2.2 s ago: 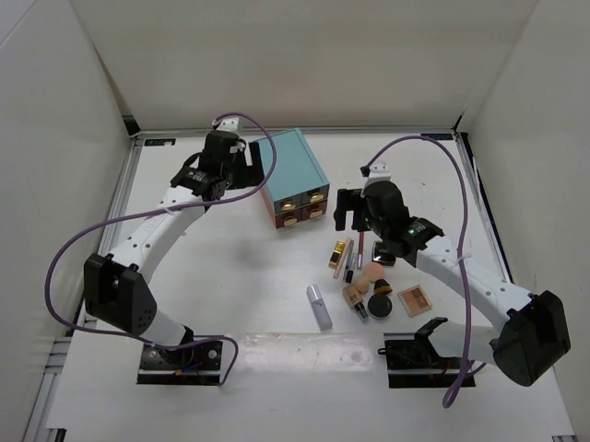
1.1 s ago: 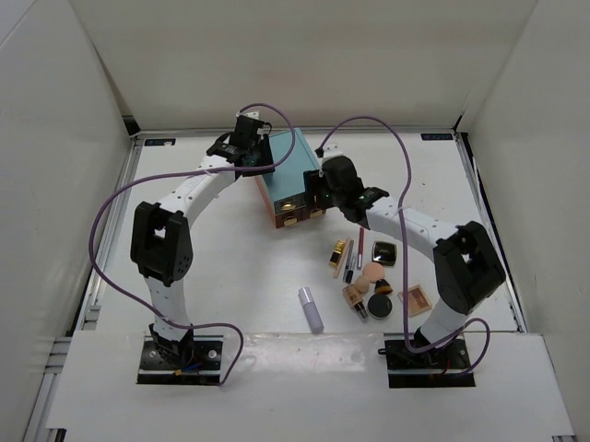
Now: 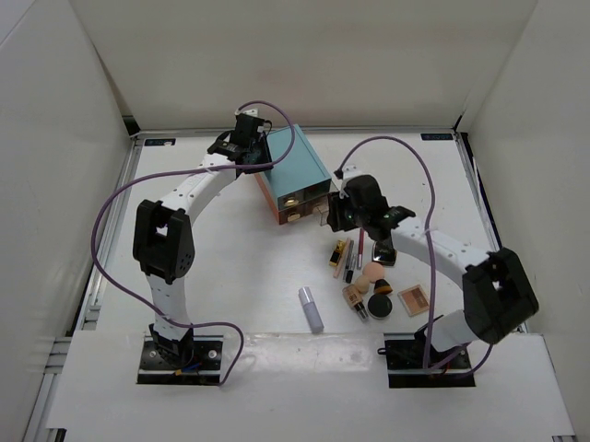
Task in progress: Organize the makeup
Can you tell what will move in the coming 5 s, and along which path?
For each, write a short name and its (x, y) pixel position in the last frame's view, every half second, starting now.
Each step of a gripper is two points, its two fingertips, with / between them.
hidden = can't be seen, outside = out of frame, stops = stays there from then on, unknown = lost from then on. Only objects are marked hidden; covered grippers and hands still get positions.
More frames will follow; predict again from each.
lavender bottle: (311, 309) (312, 309) (313, 308) hidden hidden hidden (332, 213) (341, 198) (337, 199) (329, 196) (327, 200)
robot's left gripper: (260, 168)/(270, 166) (253, 170)/(276, 166) (234, 165)/(263, 161) (213, 207)/(243, 199) (206, 211)/(237, 202) (214, 209)/(244, 200) (219, 195)/(249, 187) (223, 191)/(253, 183) stops
robot's right gripper: (329, 219)/(340, 216) (328, 232)/(353, 224) (317, 268)/(340, 249) (311, 323)/(327, 305) (315, 319)/(323, 313) (314, 283)/(323, 278) (342, 209)/(351, 204) (343, 207)/(351, 202) (339, 211)/(347, 207) (327, 202)/(335, 199) (320, 197)/(346, 187)

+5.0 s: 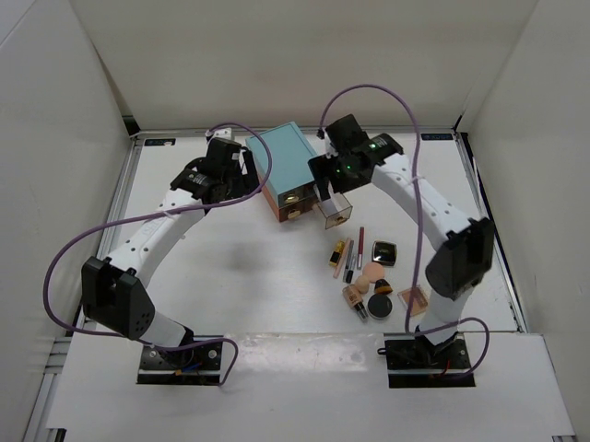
clear drawer with gold handle: (328, 203) (328, 203) (328, 203) (328, 203) (328, 203) (328, 203) (328, 203) (328, 203) (328, 203) (328, 203) (320, 192)
foundation bottle with black cap: (355, 301) (355, 301) (355, 301) (350, 291) (343, 233) (340, 191) (334, 186) (330, 190) (330, 196) stops
robot's left gripper: (225, 191)/(254, 185) (225, 194)/(255, 188) (230, 234)/(260, 230) (229, 231)/(259, 226) (232, 218)/(263, 213) (226, 206)/(257, 201) (229, 192)/(260, 187) (238, 172)/(268, 166) (244, 174)/(273, 169) (258, 172)/(275, 170) (263, 172)/(274, 170)
robot's right gripper: (322, 198)/(348, 188) (345, 285)/(366, 273) (339, 299)/(356, 291) (346, 300)/(356, 296) (331, 224)/(342, 220) (334, 189)/(344, 185) (327, 186)/(336, 181) (326, 190)/(338, 185) (328, 187)/(335, 184) (349, 216)/(356, 213) (335, 226)/(338, 225)

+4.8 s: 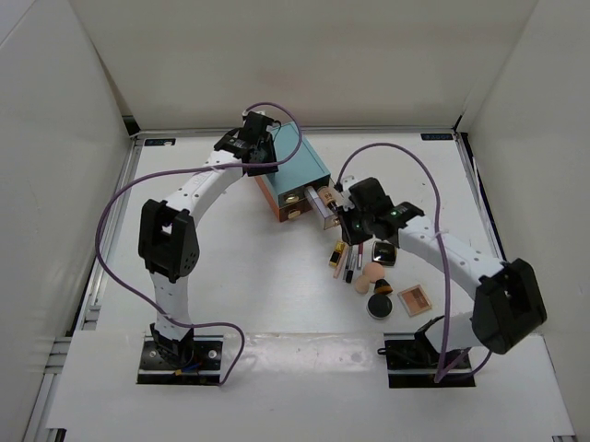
clear drawer with gold handle: (328, 203) (305, 171) (303, 169) stops
clear drawer with gold handle: (279, 178) (279, 178) (279, 178) (279, 178) (278, 177) (279, 177) (278, 176) (278, 176) (296, 204) stops
robot's left gripper: (263, 172)/(273, 170) (263, 172)/(273, 170) (263, 171)/(272, 169) (263, 171)/(272, 169) (263, 172)/(272, 170) (263, 173)/(272, 171) (263, 174)/(272, 172) (264, 175)/(273, 173) (264, 175)/(273, 173) (255, 179)/(276, 175) (231, 181)/(261, 174)
robot's right gripper: (343, 237)/(347, 236) (317, 194)/(323, 192) (308, 196)/(321, 191) (282, 201)/(300, 192) (294, 200)/(296, 199) (284, 196)/(298, 191) (283, 198)/(297, 194) (284, 197)/(295, 195) (298, 217)/(309, 214) (302, 232)/(322, 224) (347, 224)/(377, 223)

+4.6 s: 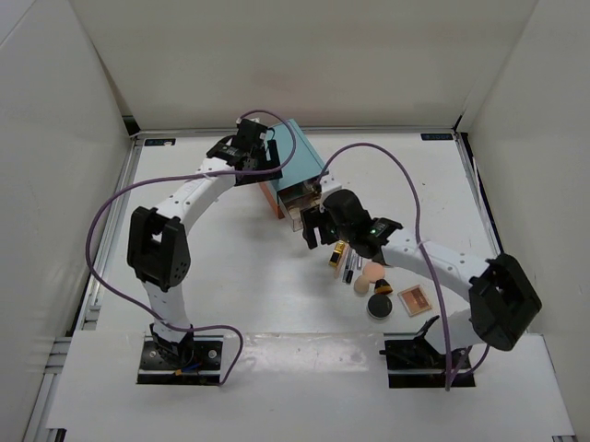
black square compact: hidden hidden (383, 253) (366, 228) (335, 202) (299, 205) stops
round black-lidded powder jar: (379, 307) (379, 307) (379, 307) (379, 307) (379, 307) (379, 307) (379, 307) (379, 307) (379, 307) (378, 306) (370, 290)
robot's left gripper: (250, 181)/(277, 176) (227, 195)/(257, 188) (219, 226)/(249, 219) (218, 225)/(248, 217) (216, 219)/(246, 211) (214, 221)/(245, 212) (214, 220)/(244, 212) (215, 214)/(245, 206) (219, 215)/(249, 210) (241, 237)/(271, 236) (253, 247)/(283, 248)
robot's right gripper: (304, 234)/(327, 224) (359, 227)/(389, 229) (371, 246)/(398, 251) (373, 245)/(394, 248) (316, 192)/(336, 186) (289, 205)/(307, 194) (291, 210)/(311, 199) (291, 197)/(319, 182) (351, 268)/(383, 265) (361, 303)/(392, 303) (364, 300)/(386, 301)

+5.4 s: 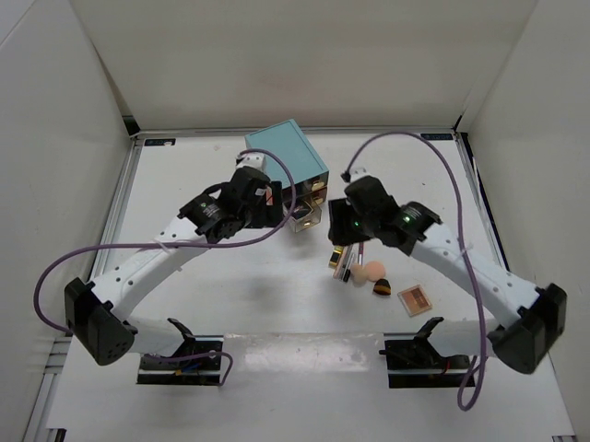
round black-lidded powder jar: (344, 234) (310, 205) (301, 205) stops
square peach eyeshadow palette: (415, 300) (415, 300) (415, 300) (415, 300) (415, 300) (415, 300) (411, 292) (397, 216) (312, 190) (299, 192) (298, 198)
robot's left gripper: (247, 214)/(279, 214) (217, 204)/(249, 199) (212, 204)/(244, 200) (224, 208)/(255, 204) (259, 214)/(287, 214) (258, 210)/(286, 211) (257, 209)/(285, 211) (252, 207)/(281, 207) (237, 205)/(266, 201) (230, 205)/(259, 197) (239, 186)/(266, 176)
robot's right gripper: (330, 235)/(352, 231) (289, 197)/(308, 189) (289, 204)/(311, 195) (326, 198)/(359, 197) (409, 276)/(434, 300) (406, 287)/(425, 314) (408, 285)/(419, 299) (387, 206)/(407, 218) (300, 188)/(319, 181) (290, 196)/(309, 186) (288, 201)/(314, 186)

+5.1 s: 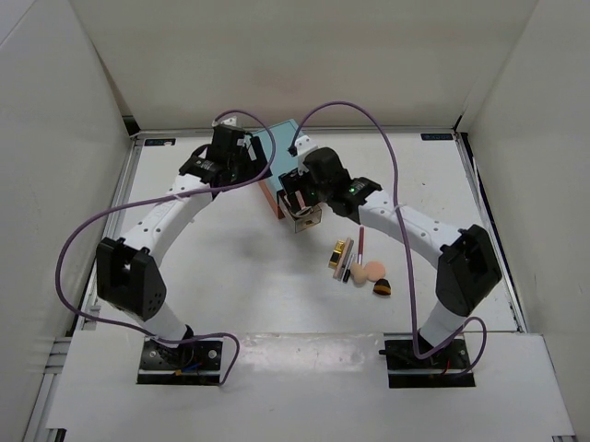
clear drawer with gold handle: (298, 206) (298, 206) (298, 206) (298, 206) (296, 204) (288, 190) (278, 175) stops
robot's left gripper: (240, 181)/(268, 172) (245, 174)/(272, 165) (246, 173)/(273, 164) (254, 173)/(278, 166) (260, 174)/(278, 169) stops
robot's right gripper: (289, 198)/(312, 184) (304, 190)/(311, 186) (301, 196)/(307, 193) (311, 192)/(324, 186) (314, 231)/(323, 225) (302, 209)/(310, 206) (291, 186)/(301, 184) (299, 203)/(318, 197) (282, 215)/(301, 206) (280, 209)/(296, 203) (284, 208)/(295, 204)

